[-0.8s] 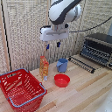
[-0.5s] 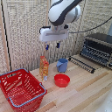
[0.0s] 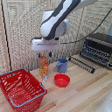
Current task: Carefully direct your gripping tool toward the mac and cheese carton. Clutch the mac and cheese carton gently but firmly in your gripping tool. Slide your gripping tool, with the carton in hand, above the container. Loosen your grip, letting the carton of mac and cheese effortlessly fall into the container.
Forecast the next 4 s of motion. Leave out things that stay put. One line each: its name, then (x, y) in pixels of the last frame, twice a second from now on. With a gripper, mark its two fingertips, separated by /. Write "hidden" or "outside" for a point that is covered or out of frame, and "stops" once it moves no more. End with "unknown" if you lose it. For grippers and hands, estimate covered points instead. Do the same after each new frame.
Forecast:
orange and yellow mac and cheese carton: (44, 68) (44, 68) (44, 68) (42, 69) (43, 58) (44, 48) (34, 45) (21, 57) (18, 75)
gripper: (51, 56)/(41, 57) (47, 64)/(37, 64) (46, 63)/(37, 64) (43, 63)/(40, 63) (45, 52)/(41, 53) (44, 42)/(41, 42) (35, 37)/(31, 37) (22, 48)/(17, 48) (16, 67)/(11, 68)

